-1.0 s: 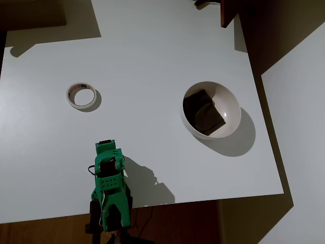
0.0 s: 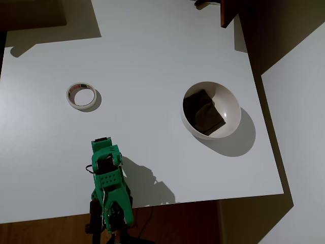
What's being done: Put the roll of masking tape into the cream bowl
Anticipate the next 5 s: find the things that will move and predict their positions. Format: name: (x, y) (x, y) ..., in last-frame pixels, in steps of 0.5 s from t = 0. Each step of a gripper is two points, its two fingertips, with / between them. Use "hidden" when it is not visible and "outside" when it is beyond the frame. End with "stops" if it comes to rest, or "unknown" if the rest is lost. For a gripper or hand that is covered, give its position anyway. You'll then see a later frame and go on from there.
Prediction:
roll of masking tape: (81, 96) (81, 96) (81, 96) (81, 96) (81, 96) (81, 96) (82, 96) (83, 89) (114, 84) (163, 85) (213, 86)
gripper: (104, 143)/(104, 143) (90, 129)/(90, 129) (91, 111)/(90, 103) (82, 106)/(81, 98) (82, 107)/(82, 100) (85, 107)/(85, 100) (85, 108)/(85, 105) (88, 105)/(88, 103) (87, 88)/(87, 86) (148, 81)/(149, 79) (209, 93)/(211, 92)

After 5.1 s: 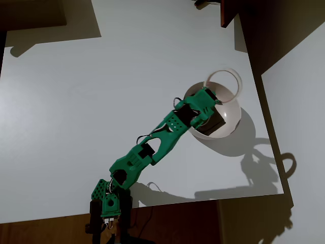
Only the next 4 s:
roll of masking tape: (223, 86) (219, 99) (215, 113) (212, 114) stops
gripper: (215, 97)/(217, 96) (215, 116)/(216, 115) (216, 114)/(222, 111) (186, 90)/(186, 90) (114, 80)/(114, 80) (103, 110)/(103, 110) (104, 130)/(104, 130) (107, 142)/(107, 142) (109, 145)/(109, 144)

